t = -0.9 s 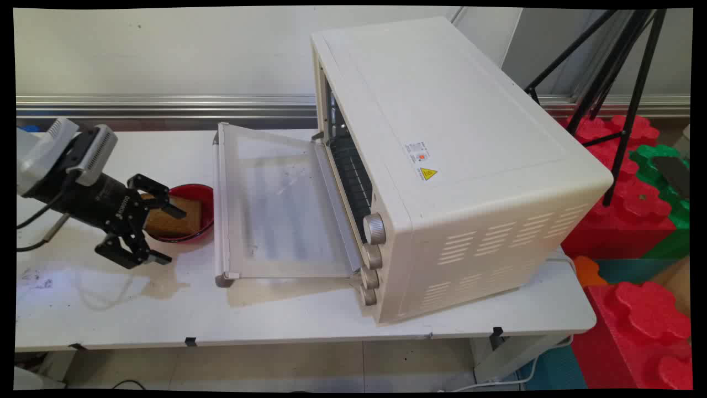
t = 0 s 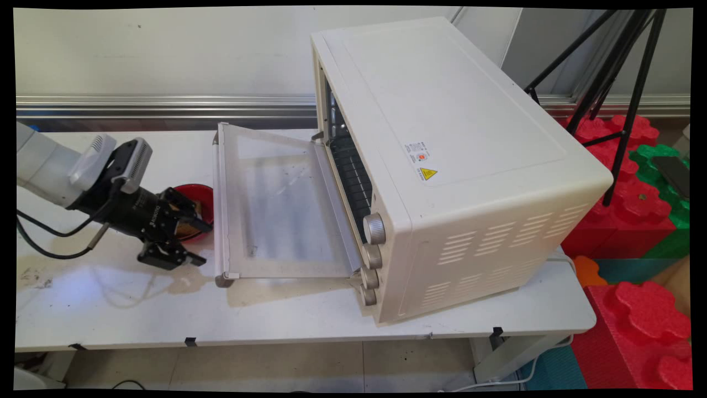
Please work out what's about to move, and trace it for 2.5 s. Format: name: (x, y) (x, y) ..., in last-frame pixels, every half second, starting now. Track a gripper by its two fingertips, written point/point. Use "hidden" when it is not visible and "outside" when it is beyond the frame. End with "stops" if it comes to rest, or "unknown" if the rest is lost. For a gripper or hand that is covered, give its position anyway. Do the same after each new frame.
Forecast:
glass oven door: (281, 203) (281, 203) (284, 198) (289, 189) (296, 180) (318, 168)
black robot gripper: (210, 229)/(203, 262) (220, 234)/(217, 249) (233, 230)/(231, 234) (248, 212)/(247, 218) (270, 193)/(267, 200) (277, 186)/(275, 193)

